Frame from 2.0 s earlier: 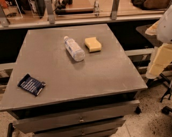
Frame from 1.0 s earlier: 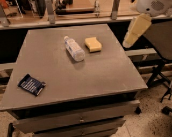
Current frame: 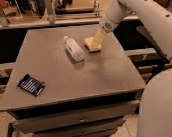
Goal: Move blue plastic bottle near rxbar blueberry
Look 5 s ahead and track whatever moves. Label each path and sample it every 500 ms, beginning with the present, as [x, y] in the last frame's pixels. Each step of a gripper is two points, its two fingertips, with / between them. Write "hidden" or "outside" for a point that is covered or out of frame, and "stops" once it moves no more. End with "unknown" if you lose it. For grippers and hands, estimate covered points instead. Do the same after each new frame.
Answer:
clear plastic bottle with blue label: [74, 49] [74, 49] [74, 49] [74, 49] [74, 49] [74, 49] [74, 49] [73, 50] [69, 50] [66, 49] [60, 48]
robot gripper: [92, 50]/[99, 34] [88, 49]/[97, 33] [83, 47]/[92, 31] [67, 47]/[80, 32] [59, 50]/[76, 36] [56, 55]/[75, 40] [57, 58]/[77, 44] [62, 58]/[75, 46] [65, 55]/[71, 47] [61, 54]/[67, 45] [56, 52]/[62, 44]

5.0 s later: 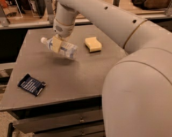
clear plastic bottle with blue label: [60, 48] [54, 49] [50, 52] [48, 55] [46, 58] [43, 61] [40, 64] [43, 68] [46, 69] stops
robot gripper: [56, 52]/[62, 44] [49, 54]/[55, 46] [46, 57]/[51, 48] [44, 61]/[49, 51] [41, 64]/[47, 54] [39, 68]/[44, 57] [36, 71]/[42, 59] [33, 75]/[44, 57] [29, 77]/[44, 52] [43, 71]/[56, 47] [55, 67]/[66, 45]

